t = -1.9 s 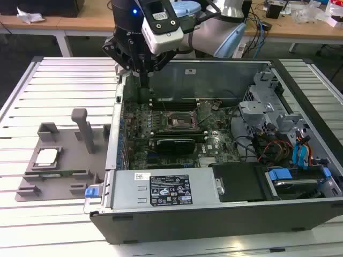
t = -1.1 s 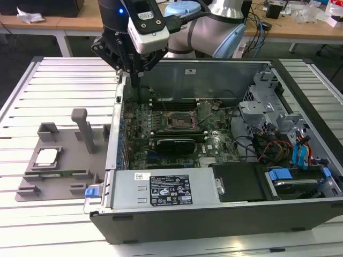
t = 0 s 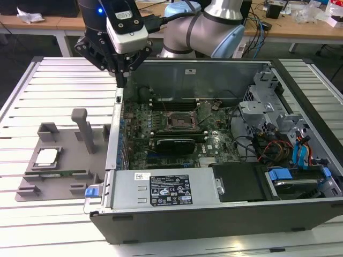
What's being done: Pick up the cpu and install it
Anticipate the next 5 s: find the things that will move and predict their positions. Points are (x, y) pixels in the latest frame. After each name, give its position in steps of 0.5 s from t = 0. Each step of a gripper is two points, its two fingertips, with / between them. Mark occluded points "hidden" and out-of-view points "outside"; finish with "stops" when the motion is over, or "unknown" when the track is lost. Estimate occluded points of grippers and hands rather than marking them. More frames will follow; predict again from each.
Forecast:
gripper: (122, 89)/(122, 89) (118, 89)/(118, 89) (113, 89)/(113, 89) (106, 89)/(106, 89) (100, 90)/(100, 90) (96, 90)/(95, 90) (91, 90)/(91, 90) (85, 90)/(85, 90) (79, 90)/(79, 90) (71, 90)/(71, 90) (63, 90)/(63, 90)

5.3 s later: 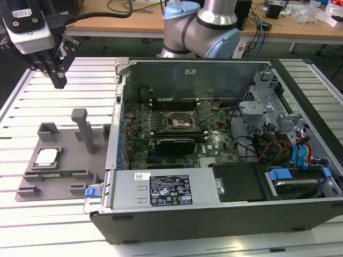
gripper: (61, 90)/(60, 90) (57, 90)/(57, 90) (50, 90)/(50, 90) (44, 90)/(44, 90) (36, 90)/(35, 90) (28, 90)/(28, 90) (28, 90)/(28, 90) (28, 90)/(28, 90) (29, 90)/(26, 90) (40, 89)/(14, 89) (37, 90)/(10, 91)

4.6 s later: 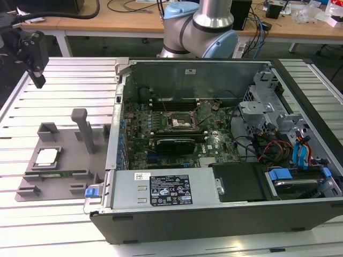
gripper: (40, 89)/(13, 88) (37, 90)/(9, 91) (37, 92)/(9, 93) (38, 94)/(11, 95) (39, 96)/(12, 97) (41, 98)/(14, 99) (42, 100)/(15, 101) (43, 103)/(17, 104) (44, 105)/(18, 106) (45, 107)/(19, 108) (46, 109)/(21, 110)

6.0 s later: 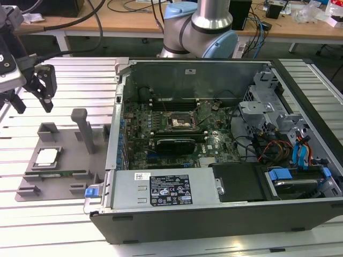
gripper: (49, 113)/(24, 114) (50, 115)/(25, 116) (51, 117)/(26, 118) (52, 119)/(28, 120) (54, 122)/(30, 123) (55, 124)/(31, 125) (56, 126)/(33, 127) (57, 128)/(34, 129) (58, 129)/(35, 130) (59, 131)/(36, 132) (60, 133)/(37, 134)

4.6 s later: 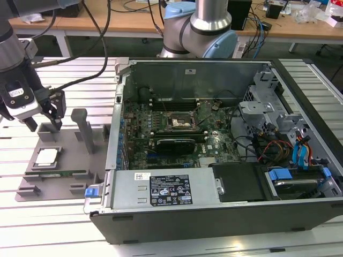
gripper: (59, 131)/(36, 132) (60, 133)/(38, 134) (61, 135)/(39, 136) (62, 137)/(40, 138) (63, 139)/(41, 140) (64, 140)/(42, 141) (64, 142)/(42, 143) (62, 146)/(40, 147) (59, 150)/(38, 151) (57, 153)/(35, 155) (59, 159)/(37, 161)

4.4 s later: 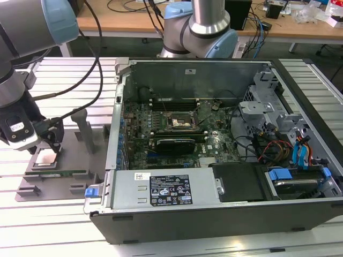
gripper: (57, 153)/(35, 154) (59, 159)/(37, 161) (59, 159)/(38, 162) (59, 160)/(38, 162) (59, 160)/(38, 162) (59, 160)/(38, 162) (58, 160)/(39, 162) (57, 159)/(38, 161) stops

